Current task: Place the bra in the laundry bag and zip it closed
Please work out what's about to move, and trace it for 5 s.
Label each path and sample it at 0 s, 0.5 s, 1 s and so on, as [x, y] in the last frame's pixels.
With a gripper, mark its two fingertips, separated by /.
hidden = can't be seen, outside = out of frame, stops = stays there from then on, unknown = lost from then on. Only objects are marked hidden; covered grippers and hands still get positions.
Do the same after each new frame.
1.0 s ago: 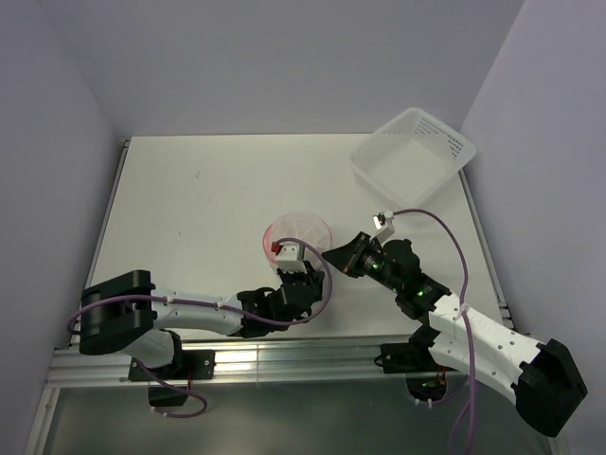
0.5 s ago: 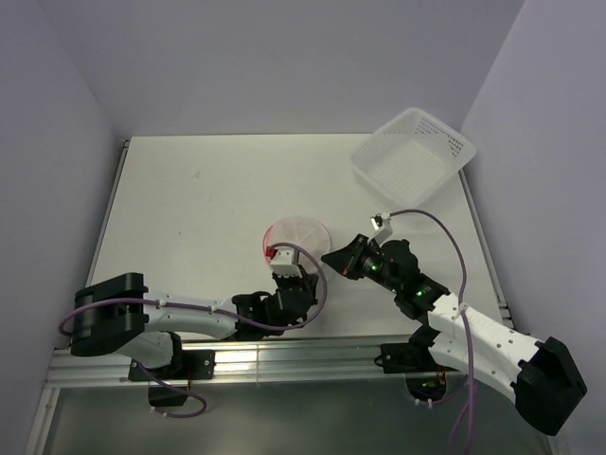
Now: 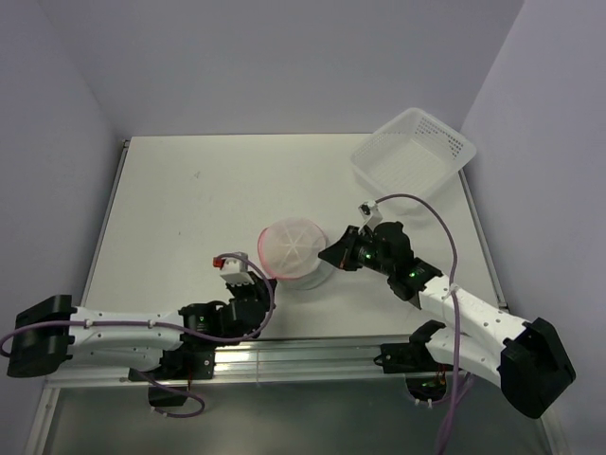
white mesh laundry bag with pink trim: [295, 254] [302, 253] [304, 254] [298, 255] [297, 255] [293, 253] [296, 252] [291, 257] [277, 257] [276, 263] [278, 264]
robot's left gripper: [275, 279]/[275, 279] [286, 281]/[286, 281] [303, 281]/[303, 281] [300, 283]/[300, 283] [280, 282]/[280, 282] [287, 294]/[287, 294] [309, 284]/[309, 284] [291, 281]/[291, 281] [267, 281]/[267, 281] [305, 279]/[305, 279] [308, 281]/[308, 281]
robot's right gripper: [320, 254]/[321, 254] [315, 259]/[334, 259] [312, 280]/[322, 281] [309, 272]/[318, 273] [322, 257]/[322, 257] [308, 232]/[326, 234] [311, 271]/[323, 271] [318, 258]/[318, 258] [302, 234]/[305, 234] [309, 255]/[328, 254] [306, 264]/[306, 264]

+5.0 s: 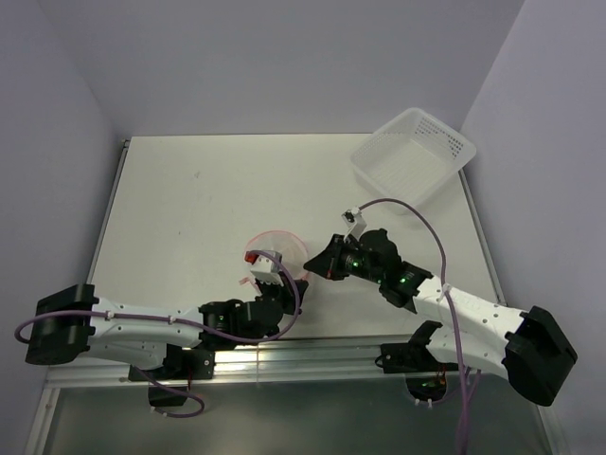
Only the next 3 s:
white mesh laundry bag with pink trim: [278, 264] [278, 258] [274, 258] [276, 260] [276, 258] [279, 252] [280, 254]
robot's left gripper: [306, 281]/[306, 281] [270, 281]/[270, 281] [289, 282]/[289, 282] [296, 280]/[296, 280] [262, 280]/[262, 280] [237, 261]/[265, 258] [239, 242]/[272, 242]
robot's right gripper: [306, 264]/[306, 264] [307, 232]/[307, 232] [299, 246]/[316, 246] [297, 258]/[297, 258] [293, 247]/[293, 247] [296, 239]/[311, 240] [356, 217]/[383, 216]

